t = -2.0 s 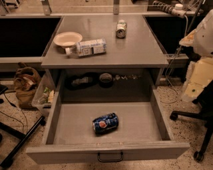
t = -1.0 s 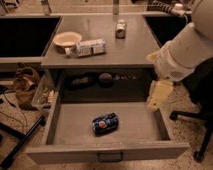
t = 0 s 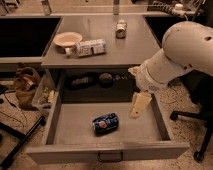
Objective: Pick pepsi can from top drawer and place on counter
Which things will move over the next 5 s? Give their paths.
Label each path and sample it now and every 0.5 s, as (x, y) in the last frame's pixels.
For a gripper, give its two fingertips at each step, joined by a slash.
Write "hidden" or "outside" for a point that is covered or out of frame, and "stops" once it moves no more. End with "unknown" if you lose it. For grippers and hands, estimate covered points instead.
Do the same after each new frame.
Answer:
robot gripper with yellow fingers: (133, 117)/(129, 70) (123, 125)/(120, 80) (113, 131)/(111, 87) (102, 134)/(101, 93) (98, 135)/(94, 96) (98, 136)/(96, 96) (101, 138)/(99, 99) (103, 140)/(101, 101) (106, 141)/(104, 103) (107, 141)/(105, 106) (104, 134)/(103, 114)

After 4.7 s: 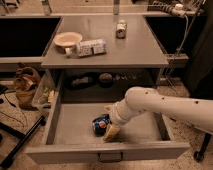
blue pepsi can: (105, 123) (106, 122) (109, 115) (113, 97) (114, 90) (117, 82) (122, 65) (123, 50) (122, 35) (122, 37) (123, 41)
robot gripper with yellow fingers: (105, 140)/(104, 108) (105, 132)/(104, 112) (107, 125)/(108, 105) (113, 107)/(111, 88) (115, 99)/(113, 80) (117, 92)/(115, 73) (123, 74)/(121, 56) (123, 59)/(121, 41) (122, 44)/(120, 27) (122, 46)/(120, 29) (123, 49)/(121, 33)

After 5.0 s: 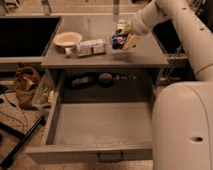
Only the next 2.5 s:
blue pepsi can: (123, 41) (123, 46) (122, 49) (122, 49) (121, 48) (121, 47)
robot gripper with yellow fingers: (123, 49)/(121, 33) (123, 53)/(120, 38) (122, 56)/(120, 41) (122, 56)/(120, 41) (122, 55)/(119, 40) (121, 54)/(118, 39)

